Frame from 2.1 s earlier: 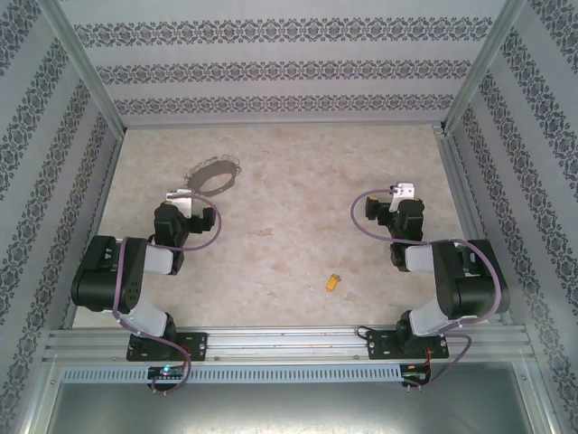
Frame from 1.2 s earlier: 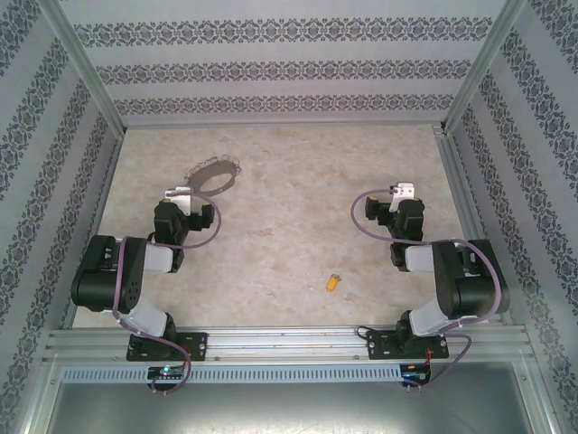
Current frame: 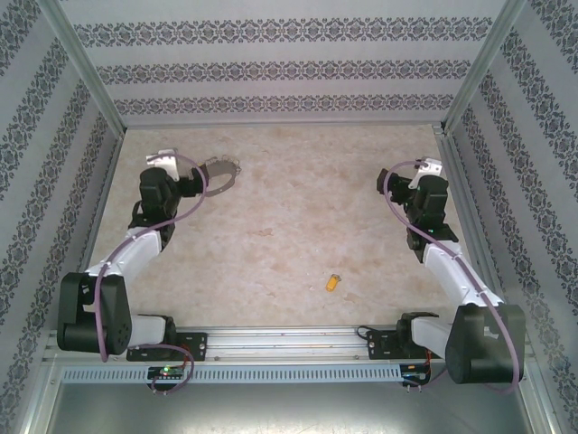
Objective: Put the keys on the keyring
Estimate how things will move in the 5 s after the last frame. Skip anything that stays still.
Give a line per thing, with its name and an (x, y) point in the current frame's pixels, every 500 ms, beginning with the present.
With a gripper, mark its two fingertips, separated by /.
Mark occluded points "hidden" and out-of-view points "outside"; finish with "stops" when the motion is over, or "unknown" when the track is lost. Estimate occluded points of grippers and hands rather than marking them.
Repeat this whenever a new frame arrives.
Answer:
metal oval plate with keyrings: (213, 176) (213, 176) (213, 176) hidden hidden hidden (238, 213) hidden (247, 218) (249, 221) (250, 224)
robot's left gripper: (168, 168)/(200, 166) (214, 174)/(239, 167) (222, 179)/(247, 174) (226, 182)/(251, 178) (227, 186)/(252, 183) (242, 206)/(267, 204) (265, 237)/(292, 236) (270, 199)/(300, 201) (256, 213)/(285, 214) (252, 222)/(280, 224) (255, 227)/(283, 228)
robot's right gripper: (387, 171)/(418, 179) (332, 198)/(358, 200) (322, 212)/(348, 213) (324, 211)/(350, 212) (323, 211)/(350, 213) (324, 211)/(351, 213) (333, 216)/(361, 220) (333, 219)/(360, 224) (340, 222)/(369, 227) (330, 224)/(357, 227) (330, 224)/(358, 227)

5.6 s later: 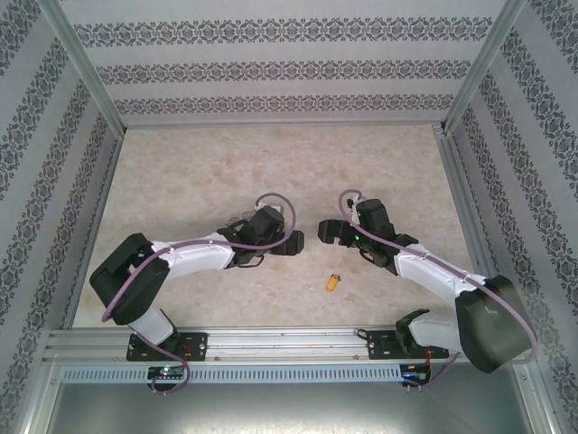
metal oval plate with keyrings: (252, 229) (256, 229) (259, 230) (259, 230) (259, 230) (259, 230) (259, 230) (259, 230) (274, 233) (290, 237) (298, 236)
robot's left gripper: (269, 238)/(298, 240) (272, 213)/(292, 222) (272, 231)/(282, 238) (274, 234)/(282, 240) (275, 232)/(282, 237) (276, 230)/(282, 234) (278, 232)/(280, 233) (280, 222)/(280, 222) (290, 220)/(290, 220) (297, 216)/(297, 216) (302, 218)/(302, 218)
robot's right gripper: (322, 228)/(349, 230) (316, 228)/(342, 229) (326, 228)/(353, 231) (326, 228)/(353, 232) (326, 228)/(353, 232) (326, 228)/(353, 232) (325, 227)/(352, 231) (325, 224)/(352, 228) (319, 207)/(343, 209) (316, 203)/(334, 204) (313, 211)/(325, 210)

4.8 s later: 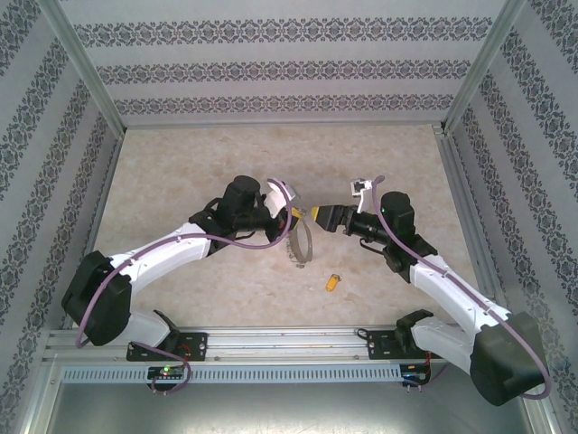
robot's right gripper: (313, 210)/(328, 210) (312, 214)/(320, 212) (302, 222)/(310, 218) (297, 221)/(304, 218) (303, 212)/(310, 209) (304, 216)/(309, 214) (306, 221)/(309, 218) (301, 225)/(305, 223) (301, 217)/(305, 216) (301, 220)/(304, 219) (303, 221)/(303, 220)

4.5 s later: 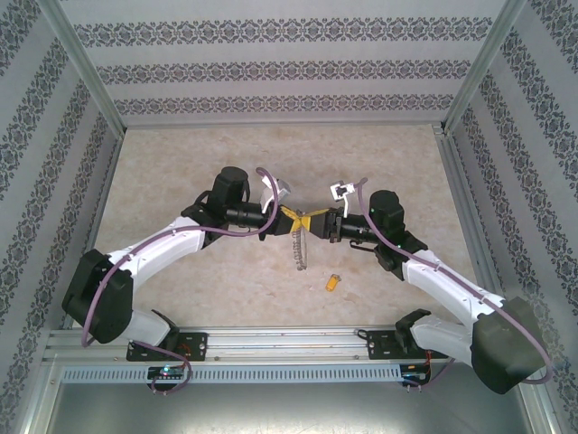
metal oval plate with keyrings: (299, 240) (303, 241) (300, 238) (293, 226) (291, 227) (293, 220) (290, 224) (290, 223) (292, 219) (295, 221) (293, 226)
robot's left gripper: (301, 223)/(301, 223) (301, 222)/(301, 222) (295, 207)/(300, 216) (284, 190)/(296, 201) (280, 187)/(284, 190) (282, 199)/(287, 203) (284, 196)/(289, 200) (288, 198)/(291, 201) stops
robot's right gripper: (301, 220)/(304, 219) (303, 221)/(303, 220) (306, 214)/(307, 214) (304, 203)/(304, 203) (298, 205)/(298, 205) (295, 200)/(295, 200) (293, 199)/(293, 199) (293, 199)/(293, 199) (292, 198)/(292, 198) (293, 197)/(293, 197) (308, 196)/(314, 191)

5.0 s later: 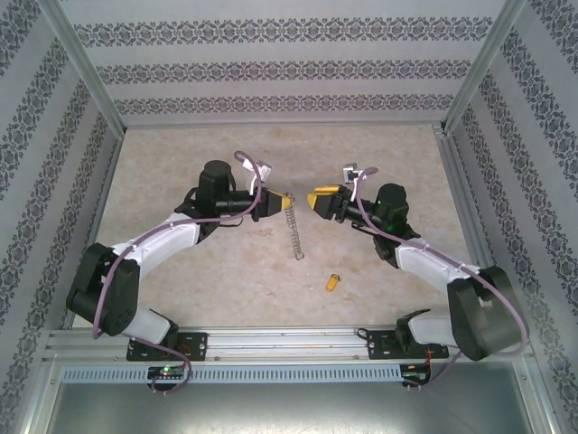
metal oval plate with keyrings: (293, 226) (281, 228) (283, 231) (284, 234) (286, 238) (289, 230) (291, 222) (293, 222) (292, 222) (290, 226) (292, 228)
robot's left gripper: (289, 201)/(289, 201) (288, 210)/(288, 210) (290, 215)/(290, 215) (291, 215)/(291, 215) (290, 213)/(291, 215) (284, 199)/(291, 207) (284, 204)/(290, 209) (291, 201)/(295, 205) stops
robot's right gripper: (308, 196)/(314, 191) (300, 210)/(306, 206) (294, 213)/(297, 211) (293, 214)/(294, 213) (293, 215)/(293, 215) (293, 212)/(293, 212) (296, 206)/(296, 206) stops

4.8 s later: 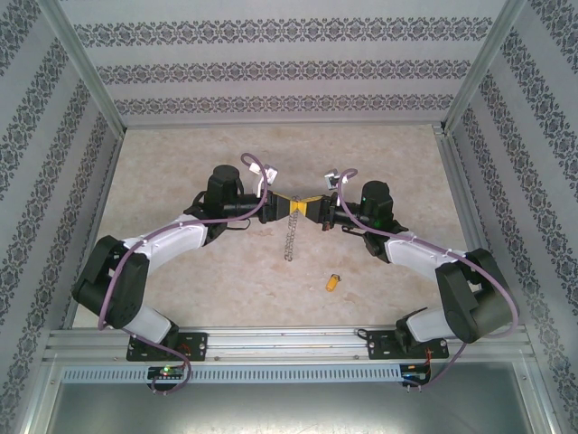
metal oval plate with keyrings: (292, 229) (293, 227) (293, 227) (294, 231) (292, 234) (288, 236) (291, 241) (288, 243) (289, 250) (287, 244) (285, 237)
robot's left gripper: (294, 204)/(297, 205) (296, 204)/(296, 204) (292, 207)/(292, 207) (293, 209)/(293, 209) (291, 211)/(292, 211) (290, 216)/(290, 216) (288, 222)/(288, 222) (288, 223)/(288, 223) (289, 223)/(289, 223) (288, 223)/(288, 223) (287, 217)/(288, 220)
robot's right gripper: (298, 205)/(298, 205) (300, 203)/(300, 203) (313, 201)/(321, 197) (309, 212)/(318, 208) (311, 214)/(323, 208) (305, 218)/(313, 213) (298, 218)/(302, 213) (292, 221)/(295, 217) (290, 222)/(291, 220) stops

